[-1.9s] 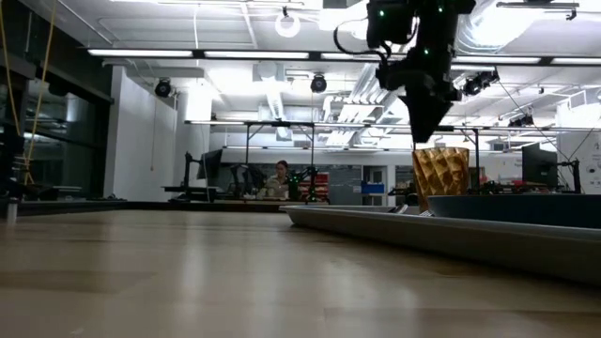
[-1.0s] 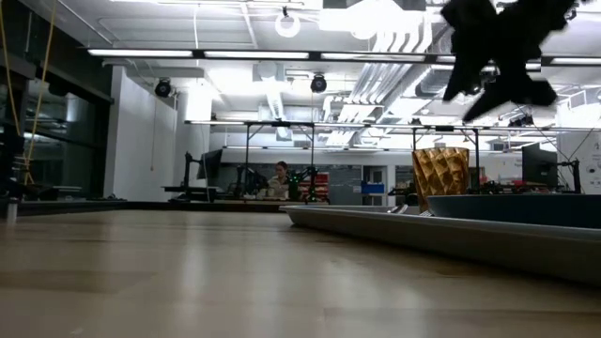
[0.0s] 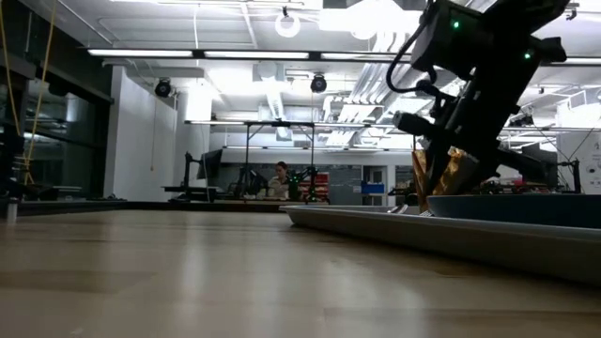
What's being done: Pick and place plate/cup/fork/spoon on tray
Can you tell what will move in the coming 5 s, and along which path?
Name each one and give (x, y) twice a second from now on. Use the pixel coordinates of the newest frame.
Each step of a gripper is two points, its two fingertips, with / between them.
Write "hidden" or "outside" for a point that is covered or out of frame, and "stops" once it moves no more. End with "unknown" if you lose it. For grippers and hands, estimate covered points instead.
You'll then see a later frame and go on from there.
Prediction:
silver fork: (380, 215) (380, 215) (380, 215) (380, 215) (380, 215) (380, 215) (380, 215) (382, 212) (385, 201) (384, 200) hidden
robot's right gripper: (423, 199)/(438, 204) (423, 203)/(436, 208) (425, 206)/(438, 210) (428, 206)/(441, 211) (421, 179)/(432, 184) (302, 157)/(302, 157) (295, 192)/(295, 192) (298, 206)/(298, 206) (317, 214)/(317, 214) (319, 210)/(319, 210) (330, 180)/(330, 180)

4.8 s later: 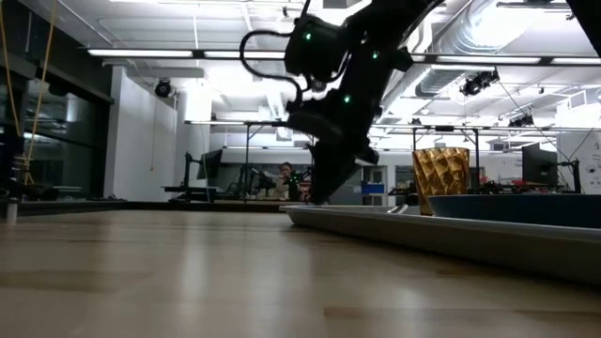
robot's left gripper: outside outside outside outside (140, 8)/(140, 8) (144, 43)/(144, 43) (151, 75)/(151, 75) stops
robot's right gripper: (316, 204)/(316, 204) (392, 144)/(392, 144) (379, 38)/(379, 38) (378, 42)/(378, 42) (379, 43)/(379, 43) (381, 39)/(381, 39) (423, 29)/(423, 29) (466, 66)/(466, 66) (471, 108)/(471, 108) stops

